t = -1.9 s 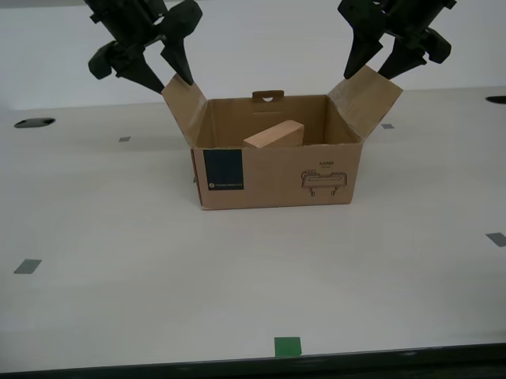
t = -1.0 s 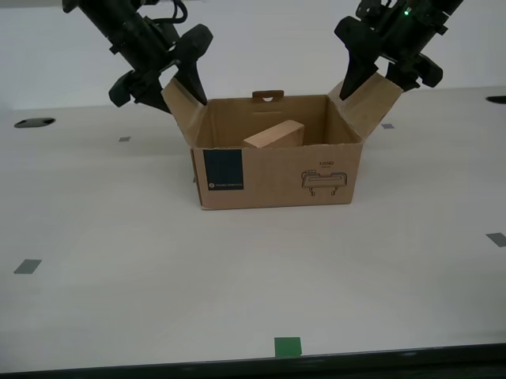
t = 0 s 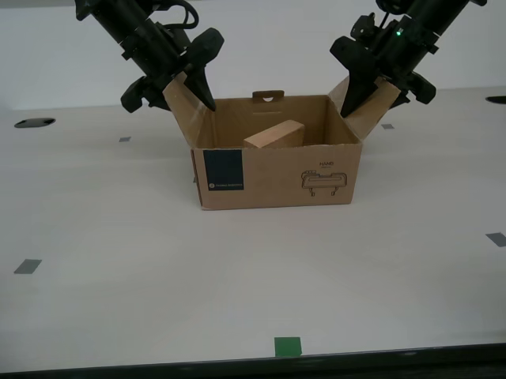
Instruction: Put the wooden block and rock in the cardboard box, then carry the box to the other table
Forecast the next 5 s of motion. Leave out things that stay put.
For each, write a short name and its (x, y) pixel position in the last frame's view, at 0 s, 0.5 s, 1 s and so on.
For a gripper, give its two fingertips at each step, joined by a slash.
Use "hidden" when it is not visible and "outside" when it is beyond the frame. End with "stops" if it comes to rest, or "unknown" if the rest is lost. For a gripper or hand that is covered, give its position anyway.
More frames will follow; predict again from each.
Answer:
open cardboard box: (277, 148) (280, 148) (283, 146) (285, 138) (288, 127) (291, 122) (292, 120) (291, 119) stops
wooden block: (274, 144) (278, 143) (280, 141) (282, 132) (283, 119) (284, 113) (285, 111) (284, 110) (284, 108) stops
left gripper: (192, 115)/(214, 111) (201, 117)/(208, 114) (205, 116)/(208, 114) (205, 110)/(208, 108) (203, 101)/(207, 99) (202, 99)/(206, 96) (203, 97)/(206, 95) (202, 95)/(206, 93) (201, 89)/(205, 86) stops
right gripper: (343, 116)/(363, 117) (348, 115)/(355, 117) (352, 114)/(356, 116) (354, 104)/(358, 105) (357, 90)/(361, 91) (361, 80)/(365, 82) stops

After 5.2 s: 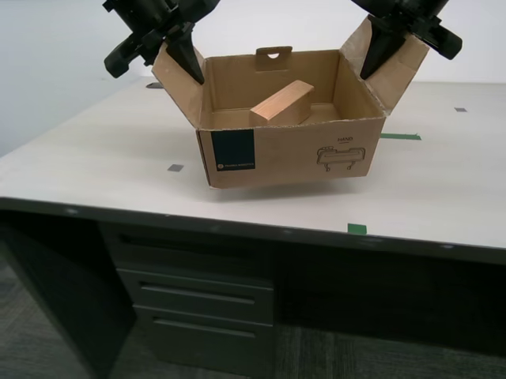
open cardboard box: (289, 117) (289, 117) (287, 119) (285, 122) (283, 124) (282, 123) (281, 123) (284, 121) stops

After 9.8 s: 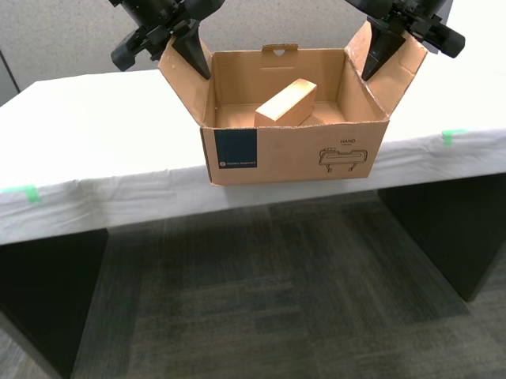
open cardboard box: (292, 114) (292, 115) (289, 117) (277, 123) (274, 124) (272, 120) (279, 122) (276, 133) (279, 140) (281, 137) (282, 146)
wooden block: (285, 105) (285, 105) (282, 107) (272, 113) (268, 114) (266, 113) (267, 122) (258, 143) (262, 151) (262, 148) (265, 154)
left gripper: (206, 81)/(210, 79) (205, 81)/(209, 79) (202, 83)/(206, 80) (188, 86)/(192, 83) (186, 87)/(190, 84) (188, 91)/(192, 89) (199, 97)/(203, 94) (198, 100)/(202, 98) (202, 110)/(206, 109) (201, 109)/(206, 107) (195, 108)/(216, 104)
right gripper: (364, 80)/(368, 81) (363, 80)/(367, 81) (360, 81)/(364, 82) (350, 85)/(354, 87) (347, 87)/(351, 88) (340, 83)/(344, 84) (342, 86)/(346, 87) (341, 108)/(345, 109) (344, 111)/(348, 113) (342, 105)/(347, 106) (329, 100)/(362, 102)

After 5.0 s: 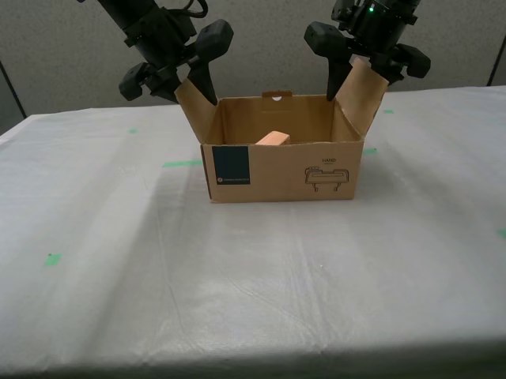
left gripper: (195, 108)/(216, 104) (189, 112)/(221, 103) (183, 106)/(221, 94) (169, 61)/(208, 46) outside outside (87, 30)/(132, 15) (86, 45)/(131, 31) (85, 59)/(129, 47) stops
right gripper: (329, 100)/(361, 102) (324, 100)/(367, 101) (325, 84)/(373, 87) outside outside outside outside outside (440, 25)/(502, 41) stops

